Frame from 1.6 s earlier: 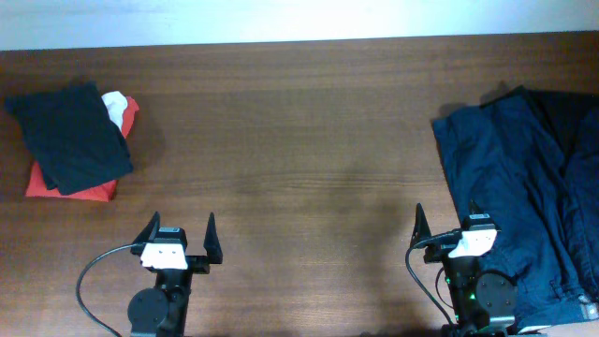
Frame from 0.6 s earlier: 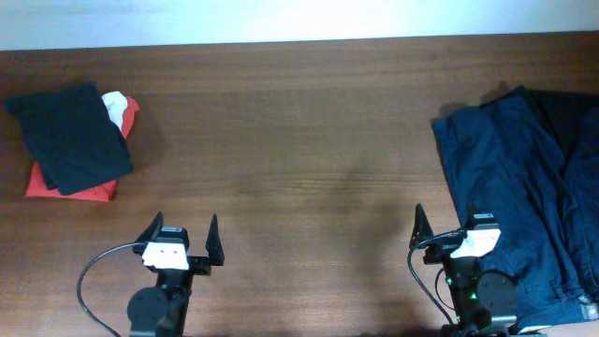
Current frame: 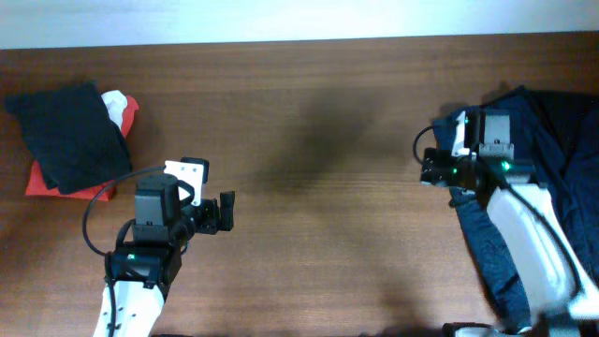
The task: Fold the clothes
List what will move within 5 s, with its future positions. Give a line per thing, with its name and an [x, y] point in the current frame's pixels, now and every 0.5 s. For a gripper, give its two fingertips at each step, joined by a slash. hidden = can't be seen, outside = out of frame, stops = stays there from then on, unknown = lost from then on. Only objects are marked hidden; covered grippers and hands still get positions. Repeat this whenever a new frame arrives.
navy blue shorts: [529, 204] [511, 196] [490, 188] [459, 184] [428, 180] [390, 175] [340, 166] [290, 158] [264, 168] [257, 189] [251, 195]
black garment with white trim: [552, 183] [537, 185] [519, 186] [496, 179] [473, 173] [463, 168] [475, 166] [486, 165] [505, 168] [519, 172] [541, 179]
robot's left gripper: [187, 191]/[232, 196] [187, 187]/[233, 192] [187, 187]/[233, 192] [195, 185]/[239, 191] [296, 217]/[327, 212] [278, 94]/[278, 94] [134, 126]/[135, 126] [224, 205]/[259, 197] [241, 235]/[277, 227] [205, 264]/[222, 226] [197, 264]/[211, 225]
robot's right gripper: [428, 165]/[469, 170] [451, 176]/[451, 176] [431, 66]/[431, 66] [370, 102]/[417, 102] [429, 128]/[478, 140] [436, 130]/[485, 142] [412, 184]/[453, 193] [392, 203]/[405, 204] [455, 177]/[476, 193] [403, 153]/[428, 157] [478, 120]/[502, 139]

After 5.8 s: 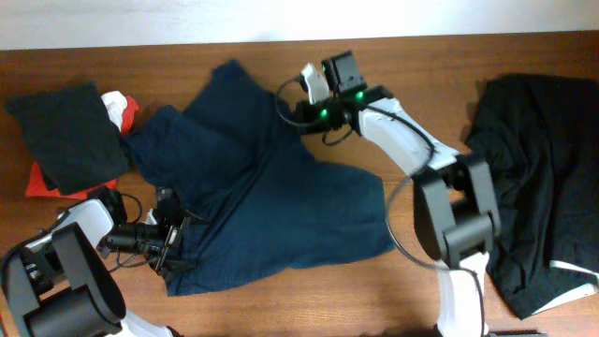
navy blue shorts: [251, 195] [260, 198] [268, 202] [275, 207] [282, 212] [274, 211] [257, 206] [270, 212] [271, 211] [275, 206] [276, 205]
robot's left gripper: [196, 265]/[210, 225] [195, 264]/[210, 225] [195, 264]/[210, 225] [195, 264]/[210, 225] [195, 264]/[210, 225] [150, 210]/[184, 187] [192, 156]/[229, 153] [197, 166]/[234, 163] [196, 168]/[233, 164] [196, 169]/[233, 165] [201, 153]/[237, 149]
robot's right gripper: [287, 119]/[287, 119] [298, 111]/[321, 113] [341, 88]/[341, 88] [328, 121]/[330, 121] [406, 145]/[416, 149] [392, 140]/[414, 147] [363, 182]/[372, 184] [405, 141]/[426, 147] [365, 140]/[366, 140] [373, 115]/[397, 113] [383, 142]/[403, 144]

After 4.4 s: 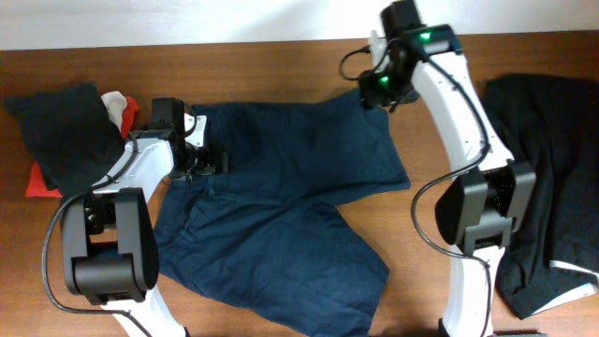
navy blue shorts: [275, 206] [275, 206] [280, 202] [287, 200] [293, 201] [293, 201] [288, 197] [279, 190] [278, 190] [284, 189] [295, 187]
robot's left gripper: [196, 169]/[233, 165] [196, 165]/[233, 162] [206, 169]/[241, 159] [227, 180]/[234, 179] [214, 169]/[239, 169] [231, 173]/[239, 173] [225, 156]/[225, 156] [206, 143]/[206, 143] [206, 144]/[206, 144] [180, 144]/[180, 144] [182, 152]/[208, 147]
robot's right gripper: [362, 101]/[387, 97] [367, 169]/[388, 170] [426, 149]/[446, 155] [430, 180]/[450, 186] [431, 184]/[451, 190] [431, 184]/[451, 190] [423, 202]/[451, 210] [374, 265]/[397, 268] [347, 249]/[365, 249] [350, 255]/[375, 253] [387, 243]/[414, 242]

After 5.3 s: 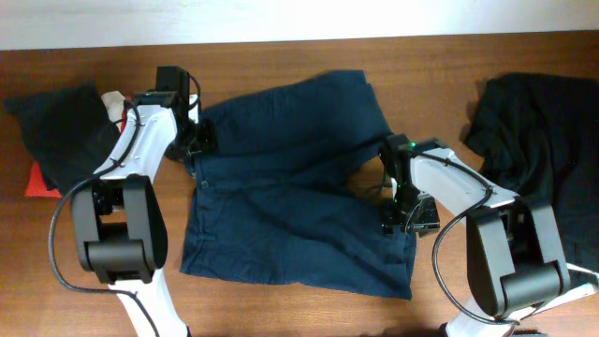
navy blue shorts: [295, 187] [291, 185] [296, 186] [297, 186] [297, 186] [297, 186] [295, 180] [288, 166] [282, 160] [289, 160] [290, 161]
robot's left gripper: [192, 151]/[216, 146] [195, 123]/[220, 118] [165, 169]/[211, 161] [189, 278]/[216, 254] [202, 260]/[202, 260] [202, 261]/[202, 261] [199, 254]/[199, 254] [185, 204]/[185, 204] [170, 163]/[176, 157] [164, 188]/[197, 162] [222, 182]/[245, 175]
robot's right gripper: [393, 237]/[420, 235] [353, 151]/[378, 150] [418, 160]/[461, 178] [400, 265]/[434, 299] [389, 272]/[422, 305] [374, 285]/[408, 314] [392, 278]/[392, 278] [427, 148]/[428, 149] [357, 92]/[367, 92] [368, 163]/[385, 163] [420, 162]/[438, 165]

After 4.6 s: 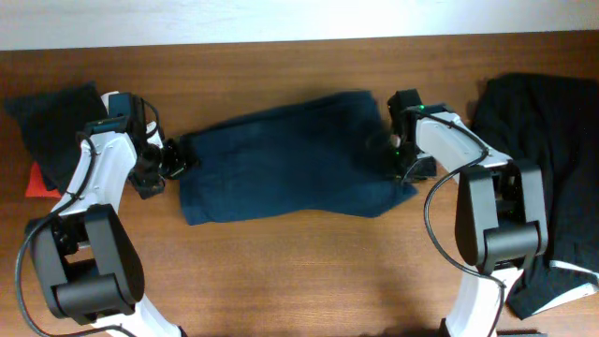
navy blue shorts: [295, 161] [288, 161] [285, 163] [299, 169] [323, 169] [325, 169] [331, 168] [341, 165] [344, 170] [348, 166] [242, 136]
robot's left gripper: [167, 188]/[202, 164] [240, 186]/[241, 186] [200, 143]/[201, 142] [234, 141]/[235, 141] [317, 144]/[319, 144] [280, 83]/[308, 86] [274, 137]/[304, 138] [262, 104]/[296, 107] [289, 194]/[310, 192] [301, 154]/[329, 153] [197, 101]/[197, 101]
robot's right gripper: [402, 180]/[412, 181] [405, 163]/[422, 165] [270, 197]/[276, 195] [348, 182]/[360, 181] [376, 200]/[388, 200] [370, 139]/[385, 139] [342, 229]/[353, 229] [382, 158]/[395, 160] [382, 185]/[396, 184] [390, 170]/[404, 168] [449, 146]/[465, 147]

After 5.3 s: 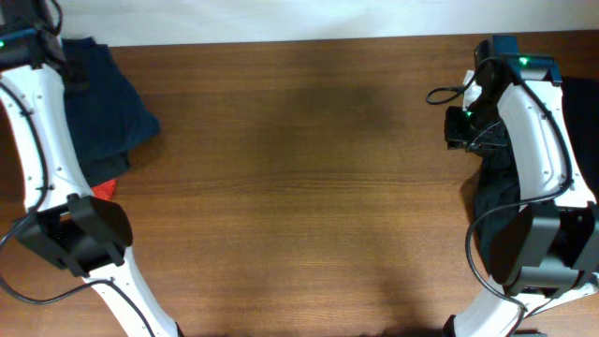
navy blue shorts: [94, 105] [84, 122] stops
robot's left gripper: [60, 88]/[60, 88] outside/[31, 108] [159, 110]/[204, 106] [154, 166]/[204, 162] [151, 221]/[203, 220] [151, 222]/[204, 221] [151, 222]/[204, 221] [151, 222]/[203, 221] [156, 212]/[207, 213] stops
robot's right gripper: [450, 147]/[466, 148] [450, 150]/[466, 152] [419, 159]/[461, 167] [417, 174]/[465, 179] [420, 215]/[468, 219] [422, 205]/[472, 200] [416, 206]/[464, 201] stops

